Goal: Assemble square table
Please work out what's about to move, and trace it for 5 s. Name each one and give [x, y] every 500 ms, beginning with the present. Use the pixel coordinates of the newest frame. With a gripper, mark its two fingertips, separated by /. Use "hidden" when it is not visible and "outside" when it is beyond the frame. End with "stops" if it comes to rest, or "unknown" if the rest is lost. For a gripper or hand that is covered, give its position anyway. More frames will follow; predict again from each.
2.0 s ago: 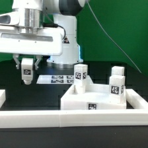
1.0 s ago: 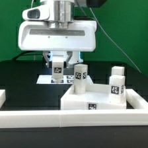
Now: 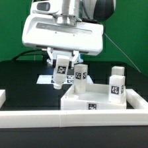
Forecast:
white table leg: [61, 71] [62, 72] [70, 74] [73, 74] [75, 77] [76, 81] [76, 83] [72, 83] stops
white square tabletop with legs: [95, 95] [95, 95] [95, 95] [95, 95] [95, 95] [95, 95] [96, 95] [92, 96] stops
gripper: [55, 67]/[67, 68] [55, 68]/[67, 69] [65, 70]/[76, 70] [66, 69]/[78, 70] [68, 75]/[80, 75] [70, 78]/[81, 78] [70, 81]/[81, 81] [66, 81]/[77, 82] [61, 82]/[81, 83] [58, 82]/[84, 84] [58, 72]/[84, 74]

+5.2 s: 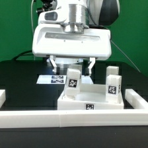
white table leg: [72, 83] [72, 83] [72, 83] [71, 83] [70, 83] [67, 84] [67, 84] [75, 85] [85, 85] [91, 85] [97, 86]
white square tabletop with legs: [92, 96] [92, 96] [92, 96] [92, 96] [91, 96] [89, 96] [89, 95] [90, 94] [88, 93] [87, 93] [86, 93]
gripper: [58, 74]/[84, 75] [61, 79]/[86, 78] [56, 79]/[81, 78] [51, 77]/[78, 75] [56, 78]/[74, 77] [59, 79]/[70, 79] [59, 79]/[71, 79] [67, 80]/[76, 80] [78, 81]/[84, 81] [85, 80]/[88, 81] [91, 81]/[93, 82]

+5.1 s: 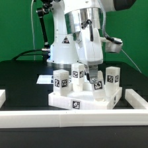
white table leg: [98, 86] [98, 86] [98, 86] [98, 86] [97, 85] [96, 85] [100, 86] [107, 87] [114, 88] [117, 88] [119, 88]
white square tabletop with legs: [86, 93] [86, 93] [86, 93] [86, 93] [85, 93] [84, 93] [86, 94] [90, 94] [92, 95] [94, 95] [95, 96]
gripper: [90, 80]/[93, 83] [86, 80]/[99, 81] [87, 80]/[108, 80] [89, 81]/[115, 79] [86, 81]/[112, 79] [89, 81]/[100, 80] [88, 82]/[100, 81] [100, 83]/[109, 83] [110, 83]/[114, 84] [117, 83]/[117, 84] [119, 83]/[116, 85]

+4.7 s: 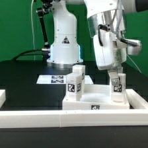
white table leg: [118, 88] [120, 88] [121, 88] [121, 88] [121, 88] [121, 88] [121, 88] [122, 88] [123, 89] [128, 89] [130, 89]
white square tabletop with legs: [95, 96] [96, 96] [96, 96] [96, 96] [96, 96] [96, 96] [96, 96] [98, 96] [99, 96] [102, 96] [103, 96]
gripper: [119, 83]/[117, 85] [120, 83]/[117, 85] [117, 82]/[120, 85] [113, 83]/[124, 84] [111, 83]/[134, 85] [110, 85]/[136, 85] [112, 86]/[133, 85] [116, 86]/[128, 86] [118, 86]/[128, 87] [126, 86]/[132, 88] [131, 85]/[132, 88]

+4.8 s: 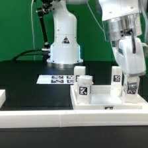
white table leg: [131, 89] [130, 89] [129, 89] [129, 89] [129, 89] [129, 89] [129, 89] [128, 89] [129, 89] [130, 89] [130, 89]
gripper: [130, 85]/[133, 88] [132, 85]/[130, 89] [131, 85]/[129, 89] [126, 84]/[131, 90] [116, 83]/[134, 88] [114, 83]/[138, 86] [117, 83]/[141, 86] [123, 84]/[134, 85] [125, 83]/[133, 86] [130, 83]/[134, 87] [133, 83]/[132, 87]

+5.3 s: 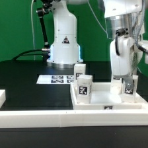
white table leg: [130, 89] [129, 89] [129, 89] [129, 89] [129, 89] [128, 89] [127, 89] [127, 89] [129, 89] [130, 89] [130, 89]
gripper: [133, 83]/[131, 87] [133, 83]/[131, 89] [128, 82]/[134, 89] [119, 81]/[139, 87] [116, 80]/[141, 85] [115, 82]/[142, 84] [122, 82]/[134, 83] [124, 82]/[134, 85] [128, 82]/[134, 85] [131, 82]/[133, 85] [131, 82]/[133, 86]

